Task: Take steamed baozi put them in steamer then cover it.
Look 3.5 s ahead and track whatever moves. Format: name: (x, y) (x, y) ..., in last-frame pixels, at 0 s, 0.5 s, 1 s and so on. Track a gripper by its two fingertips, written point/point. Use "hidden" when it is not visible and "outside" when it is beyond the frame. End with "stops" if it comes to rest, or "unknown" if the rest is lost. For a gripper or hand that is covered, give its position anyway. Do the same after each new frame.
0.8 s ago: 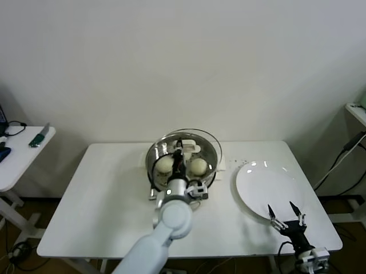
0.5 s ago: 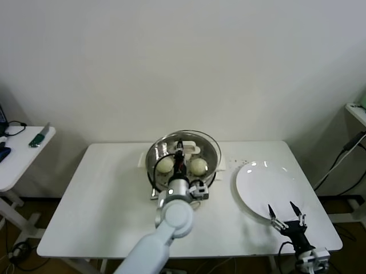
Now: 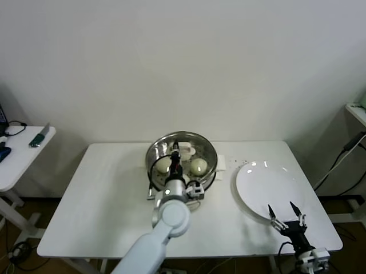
robot's left gripper: (176, 140)/(176, 141) (178, 141)/(178, 142) (177, 142)/(177, 144) (178, 139)/(178, 144) (176, 135)/(181, 151) (158, 134)/(174, 150) (109, 147)/(135, 155) (94, 179)/(119, 179)
robot's right gripper: (291, 203)/(269, 205) (291, 202)/(268, 205) (290, 202)/(268, 205) (289, 203)/(267, 205) (287, 201)/(264, 204) (285, 200)/(263, 202) (287, 196)/(264, 197) (290, 196)/(267, 196)

